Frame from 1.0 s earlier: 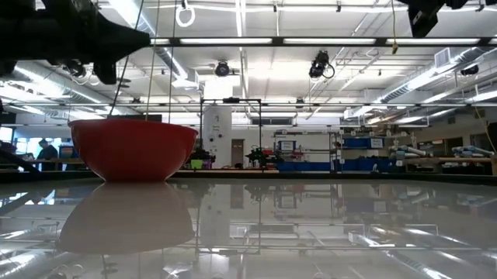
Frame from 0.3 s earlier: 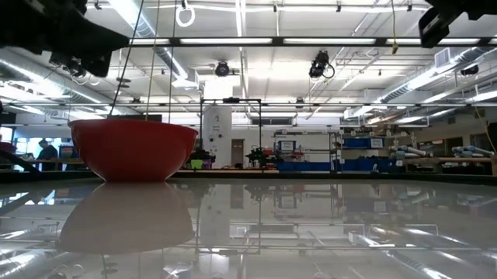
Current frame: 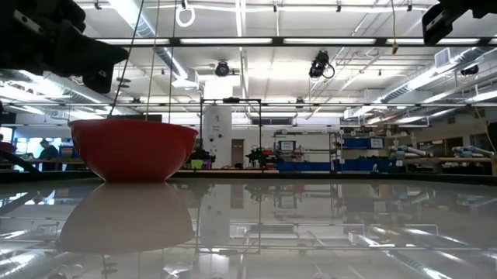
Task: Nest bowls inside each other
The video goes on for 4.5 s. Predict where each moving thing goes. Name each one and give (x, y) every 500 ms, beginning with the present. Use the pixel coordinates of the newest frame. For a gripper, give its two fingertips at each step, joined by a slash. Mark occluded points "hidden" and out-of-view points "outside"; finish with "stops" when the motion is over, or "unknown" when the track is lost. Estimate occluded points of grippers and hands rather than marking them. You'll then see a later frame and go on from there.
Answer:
robot's left gripper: (125, 50)/(125, 50) (126, 48)/(126, 48) (124, 67)/(124, 67) (128, 61)/(128, 61) (127, 60)/(127, 60) (125, 53)/(125, 53) (125, 63)/(124, 63) stops
robot's right gripper: outside (426, 5)/(425, 5) (420, 30)/(419, 30) (399, 51)/(399, 51) (394, 59)/(393, 59) (390, 57)/(390, 57) (387, 61)/(387, 61) stops

